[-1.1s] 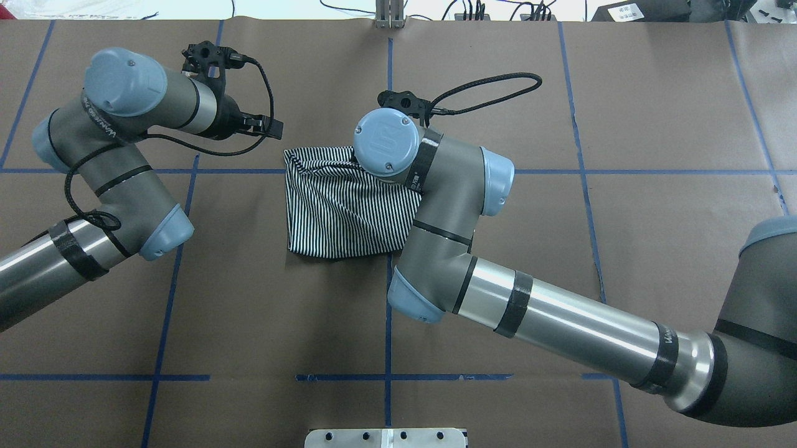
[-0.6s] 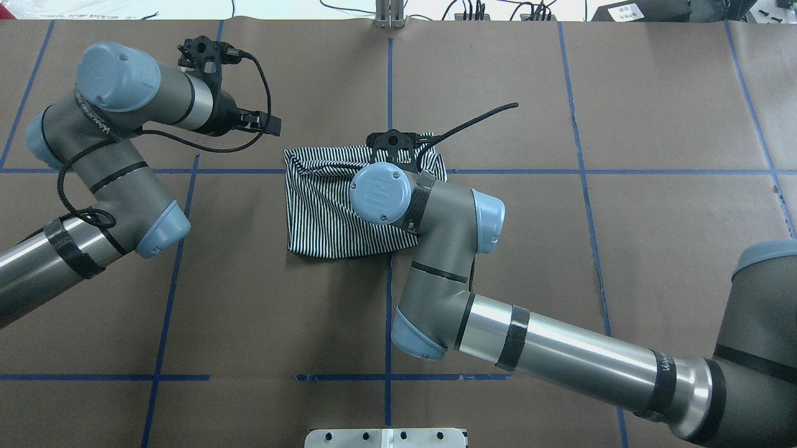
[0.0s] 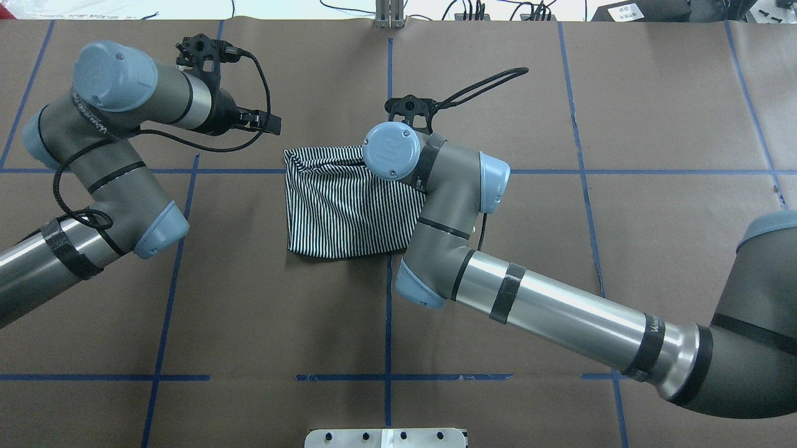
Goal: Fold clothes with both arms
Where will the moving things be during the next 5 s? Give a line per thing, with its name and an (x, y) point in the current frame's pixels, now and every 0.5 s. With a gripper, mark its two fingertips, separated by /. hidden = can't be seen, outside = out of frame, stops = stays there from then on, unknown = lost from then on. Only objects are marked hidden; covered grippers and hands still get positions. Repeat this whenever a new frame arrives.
robot's left gripper: (237, 123)/(278, 129) (238, 125)/(279, 131) (265, 139)/(307, 141) (290, 164)/(332, 166) (288, 169)/(329, 172) (275, 158)/(316, 162) (245, 129)/(287, 135) (235, 106)/(277, 115) (163, 75)/(207, 93) outside/(23, 73) outside
robot's right gripper: (400, 162)/(441, 164) (418, 108)/(459, 113) (427, 77)/(470, 84) (434, 80)/(477, 87) (437, 82)/(480, 89) (438, 83)/(481, 89) (441, 85)/(484, 91) (455, 86)/(498, 92) (563, 78)/(610, 75) (750, 92)/(795, 78) outside

